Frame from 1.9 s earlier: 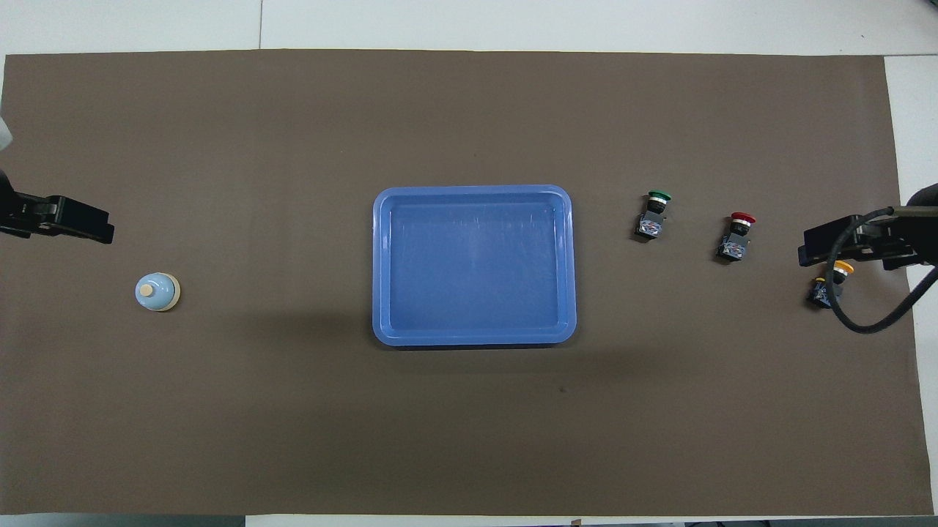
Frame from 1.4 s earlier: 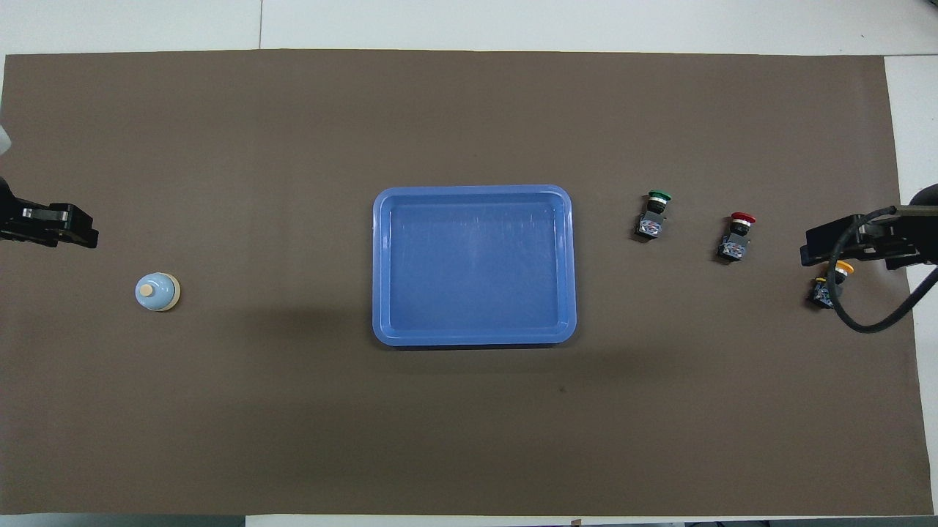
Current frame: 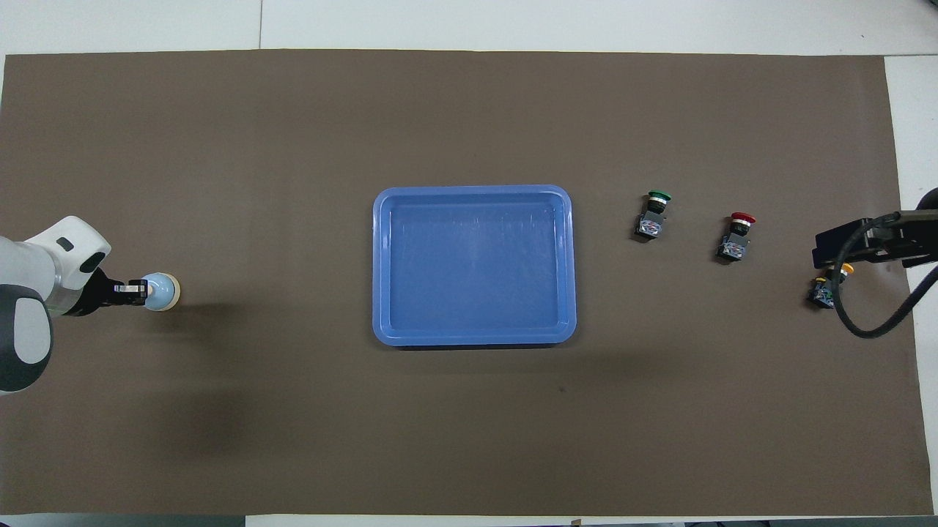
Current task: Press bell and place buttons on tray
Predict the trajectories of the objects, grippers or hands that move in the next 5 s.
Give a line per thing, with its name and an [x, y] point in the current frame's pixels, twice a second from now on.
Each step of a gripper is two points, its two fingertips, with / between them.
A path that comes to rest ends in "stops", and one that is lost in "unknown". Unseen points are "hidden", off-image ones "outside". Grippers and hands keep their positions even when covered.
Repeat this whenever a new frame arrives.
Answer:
left gripper: [148, 290]/[148, 294] [149, 286]/[149, 291] [125, 275]/[124, 281] [102, 262]/[100, 266] stops
right gripper: [815, 256]/[815, 261] [815, 256]/[815, 261] [815, 256]/[815, 261] [815, 256]/[815, 261] [815, 256]/[815, 261] [815, 256]/[815, 261] [815, 256]/[815, 261] [815, 257]/[815, 261] [810, 261]/[812, 266] [767, 262]/[769, 268] [676, 241]/[678, 251]

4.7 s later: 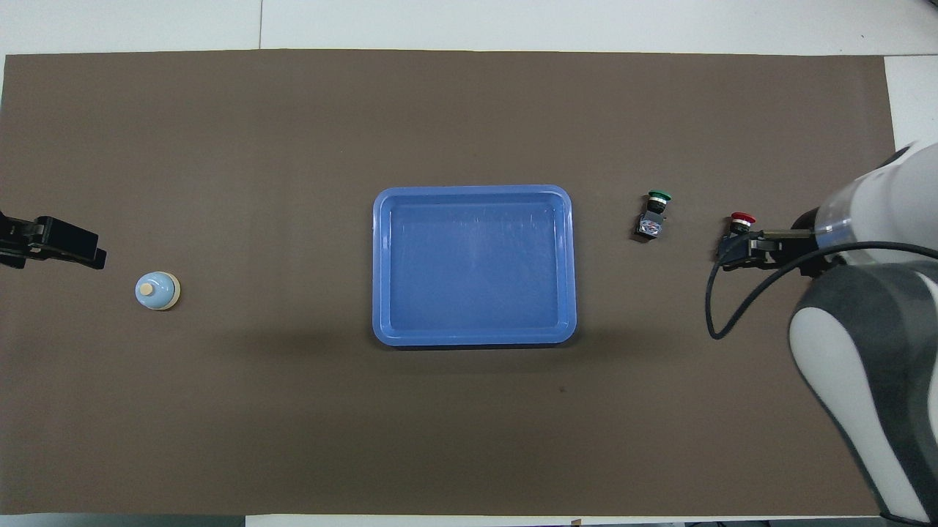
green push button: [654, 215] [654, 215] [654, 215] [654, 215] [652, 216] [647, 218] [595, 212] [530, 251] [528, 262] stops
right gripper: [723, 256]/[724, 263] [649, 232]/[650, 243] [642, 213]/[645, 231] [634, 206]/[665, 220] [636, 210]/[667, 219] [636, 215]/[658, 220] [585, 209]/[605, 213] [520, 250]/[541, 253] [515, 259]/[541, 263] [552, 227]/[585, 234] [695, 210]/[729, 222]

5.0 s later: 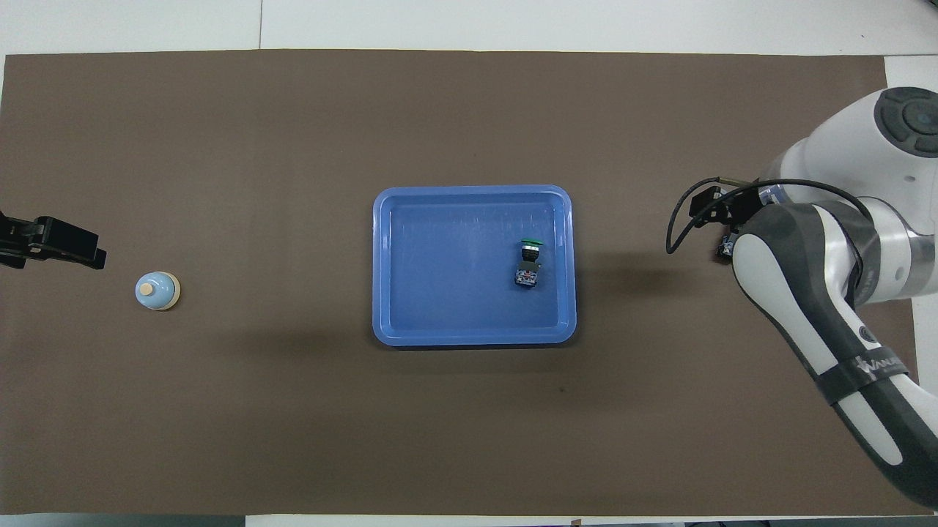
red push button: [737, 237] [737, 237] [737, 237] [735, 239] [691, 225] hidden hidden hidden hidden [475, 271] [475, 271]
right gripper: [708, 209]/[742, 221] [716, 227]/[750, 238] [721, 233]/[750, 243] [723, 235]/[746, 242] [681, 222]/[701, 227] [550, 235]/[572, 238] [464, 260]/[485, 263] [463, 267]/[486, 270] [459, 271]/[490, 275] [563, 229]/[599, 238] [746, 213]/[780, 226]

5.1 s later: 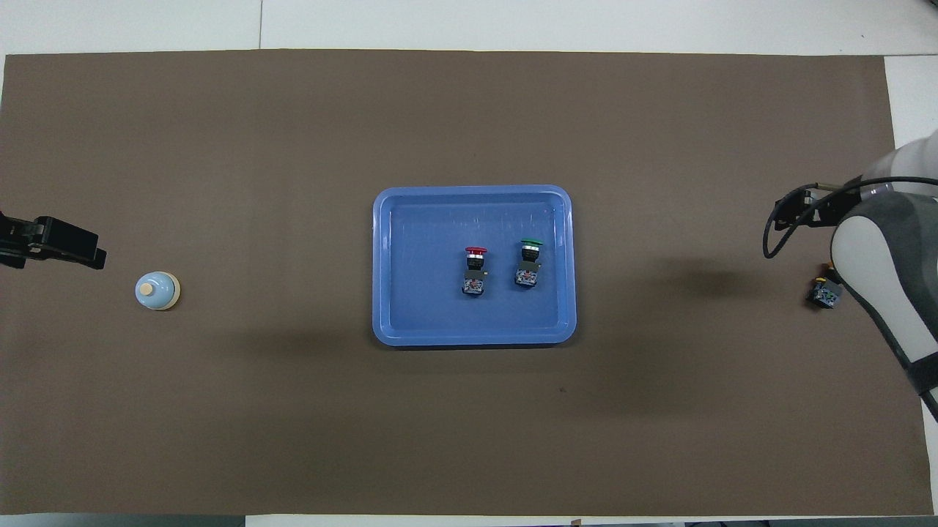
yellow push button: [831, 284] [831, 284] [830, 284] [828, 284] [816, 263] [685, 234] [569, 242] hidden hidden hidden [427, 288]
right gripper: [788, 212]/[822, 227] [811, 250]/[845, 265] [817, 271]/[846, 284] [819, 278]/[840, 288] [807, 258]/[826, 267] [673, 230]/[696, 238] [488, 249]/[510, 255] [415, 269]/[436, 273] [415, 283]/[435, 286] [439, 265]/[464, 269] [491, 214]/[527, 221]

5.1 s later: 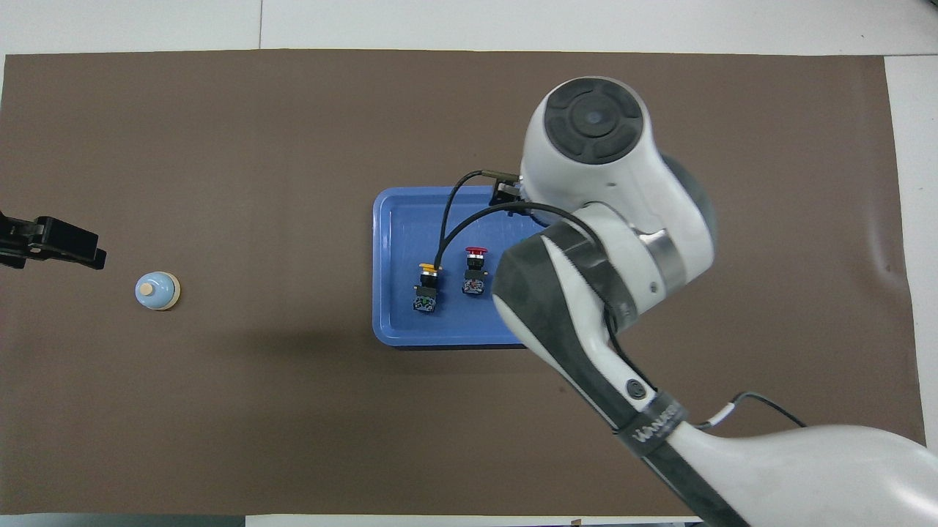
left gripper: [104, 256]/[103, 261] [104, 256]/[103, 261] [104, 256]/[103, 261] [104, 256]/[103, 261] [104, 256]/[103, 261] [104, 256]/[103, 261] [104, 256]/[103, 261] [104, 256]/[103, 261] [104, 256]/[103, 261] [110, 261]/[108, 265] [143, 287]/[143, 291]
right gripper: [503, 203]/[541, 211] [687, 185]/[707, 195] [813, 239]/[815, 245] [832, 246]/[834, 250] [817, 243]/[818, 247] [818, 242]/[819, 247] stops

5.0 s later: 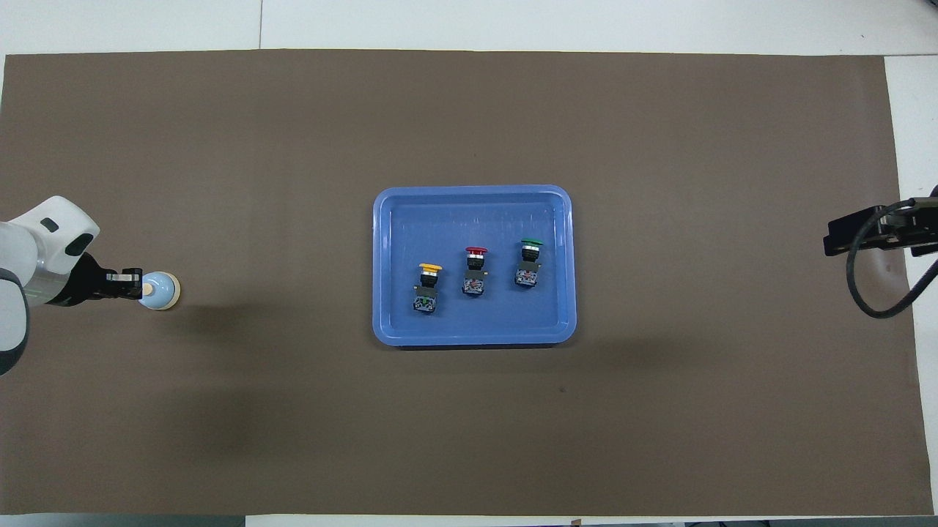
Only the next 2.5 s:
left gripper: [142, 287]/[142, 291] [152, 288]/[152, 293] [148, 283]/[146, 287] [121, 288]/[119, 293] [124, 266]/[122, 270] [126, 258]/[125, 262]

